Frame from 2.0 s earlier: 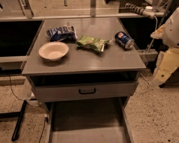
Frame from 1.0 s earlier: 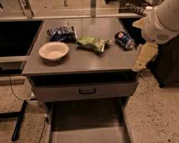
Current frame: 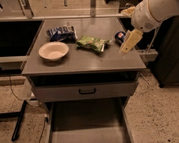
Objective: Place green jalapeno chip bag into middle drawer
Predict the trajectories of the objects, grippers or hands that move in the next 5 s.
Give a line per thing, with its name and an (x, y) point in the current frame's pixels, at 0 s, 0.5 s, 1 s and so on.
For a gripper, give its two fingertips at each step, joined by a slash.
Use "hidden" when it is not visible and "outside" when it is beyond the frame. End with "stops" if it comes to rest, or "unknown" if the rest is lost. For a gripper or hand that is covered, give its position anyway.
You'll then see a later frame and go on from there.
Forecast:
green jalapeno chip bag: (93, 44) (93, 44) (93, 44) (93, 44) (93, 44) (93, 44) (92, 43) (91, 41) (90, 41) (91, 41) (96, 45)
robot gripper with yellow fingers: (121, 53)/(121, 12) (110, 53)/(112, 17) (98, 51)/(101, 20) (93, 51)/(99, 26) (91, 53)/(98, 30) (91, 53)/(98, 32) (90, 50)/(94, 37) (92, 46)/(93, 40) (93, 45)/(94, 40) (94, 44)/(95, 40) (98, 46)/(100, 41)

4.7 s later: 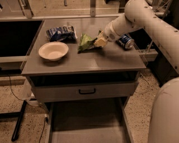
green jalapeno chip bag: (92, 42) (98, 47) (103, 55) (107, 67) (107, 83) (105, 85) (104, 98) (104, 111) (104, 115) (103, 117) (100, 118)
robot gripper with yellow fingers: (95, 44)/(96, 40) (100, 46)/(102, 41) (105, 55)/(107, 49) (110, 68)/(111, 62) (110, 84)/(112, 77) (109, 86)/(110, 79) (107, 98)/(109, 92) (107, 112)/(108, 106) (107, 116)/(108, 110) (105, 117)/(106, 112) (102, 118)/(103, 114)

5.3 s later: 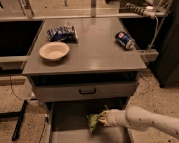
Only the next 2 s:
green jalapeno chip bag: (97, 120) (94, 121) (93, 122) stops
robot gripper with yellow fingers: (98, 120)/(99, 115) (96, 121)/(97, 116) (95, 121)/(96, 117) (94, 123)/(96, 116) (93, 125)/(96, 115)

